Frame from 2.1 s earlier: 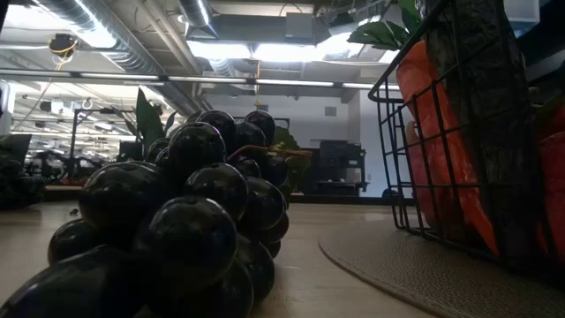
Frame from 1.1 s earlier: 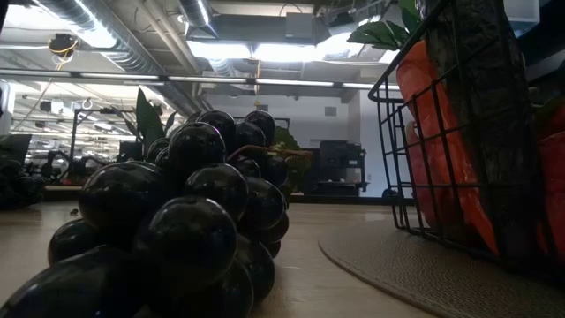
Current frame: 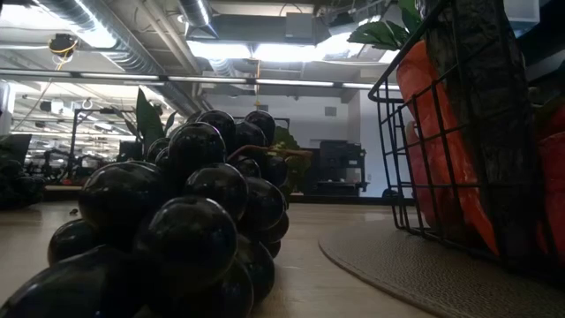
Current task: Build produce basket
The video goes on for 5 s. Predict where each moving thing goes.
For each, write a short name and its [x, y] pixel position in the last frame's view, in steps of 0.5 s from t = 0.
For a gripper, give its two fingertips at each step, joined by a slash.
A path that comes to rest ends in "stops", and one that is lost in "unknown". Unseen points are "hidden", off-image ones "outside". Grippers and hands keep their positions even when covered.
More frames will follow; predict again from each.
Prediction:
black grape bunch: [172, 223] [172, 223] [172, 223] [172, 223] [212, 223] [278, 224] [318, 224] [333, 215] [336, 163] [311, 65] hidden
robot's left gripper: outside [230, 18]/[243, 1] [196, 79]/[212, 60] [173, 130]/[188, 112] [188, 148]/[203, 130] [223, 163]/[239, 144] [228, 162]/[238, 149] [262, 143]/[262, 143] [308, 57]/[308, 57] outside outside

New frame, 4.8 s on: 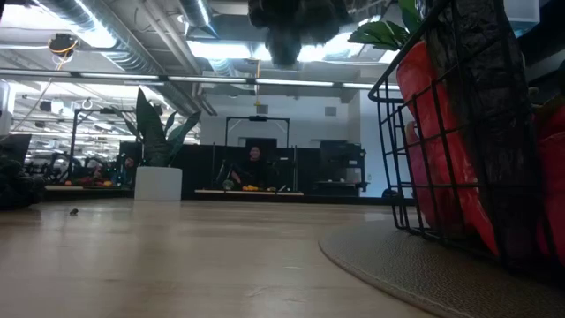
black grape bunch: [296, 7] hidden hidden [531, 8] [540, 22] [537, 51] [534, 58] stops
robot's left gripper: outside outside outside outside outside outside outside outside outside [204, 4]/outside [155, 38]/[164, 36]

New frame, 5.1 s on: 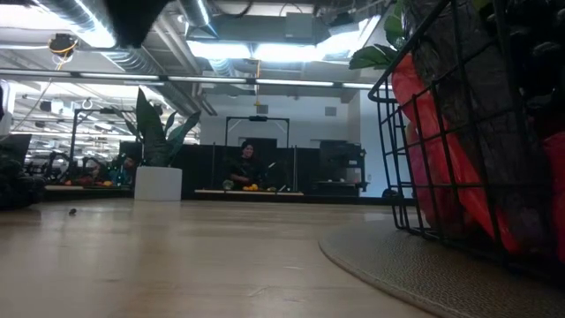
black grape bunch: [12, 185] [12, 185] [12, 185] [12, 185] [11, 187] [103, 133] hidden hidden hidden [490, 4] [499, 40]
robot's left gripper: [133, 48]/[143, 47] [35, 101]/[47, 105] outside/[6, 149] outside/[1, 166] outside [94, 128]/[94, 128] outside outside outside outside outside

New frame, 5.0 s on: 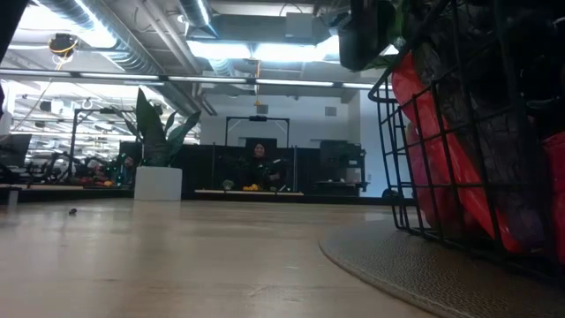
black grape bunch: [534, 64] [534, 72] [533, 75] stops
black grape bunch: [499, 40] [505, 55] [507, 57] [509, 59] stops
robot's left gripper: outside outside outside outside [320, 7]/outside [270, 19]/[272, 11] [257, 37]/[259, 31] [246, 57]/[249, 53] [239, 63]/[243, 60] [239, 63]/[243, 60] [235, 67]/[239, 64]
robot's right gripper: outside outside outside outside [426, 11]/[427, 16] [412, 91]/[418, 94] [431, 135]/[437, 135] [439, 160]/[446, 159] [437, 183]/[443, 182] [440, 190]/[446, 188] [441, 189]/[447, 187]

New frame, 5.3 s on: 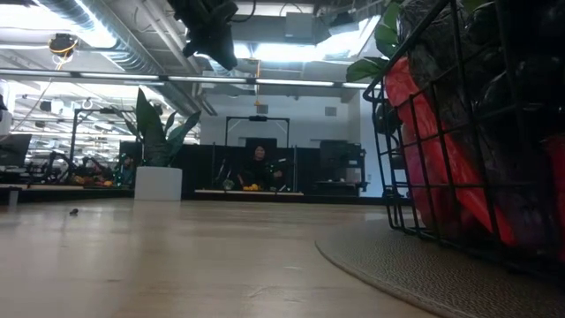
robot's right gripper: [444, 191]/[448, 190] [444, 189]/[444, 189] [436, 188]/[439, 188] [435, 175]/[440, 173] [434, 180]/[440, 178] [439, 180]/[446, 178] [438, 185]/[445, 182] [444, 189]/[447, 187] [445, 177]/[445, 177] [426, 128]/[426, 128] [423, 59]/[423, 59]

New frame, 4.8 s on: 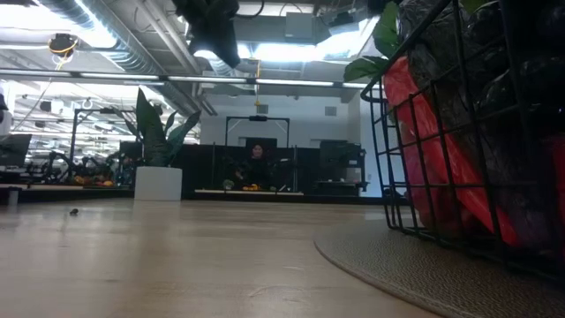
robot's left gripper: [238, 65]/[241, 62] [252, 42]/[252, 36] [259, 13]/[257, 4] outside outside outside outside outside outside outside outside
robot's right gripper: [421, 91]/[421, 91] [440, 18]/[440, 18] outside outside outside outside outside outside outside outside outside

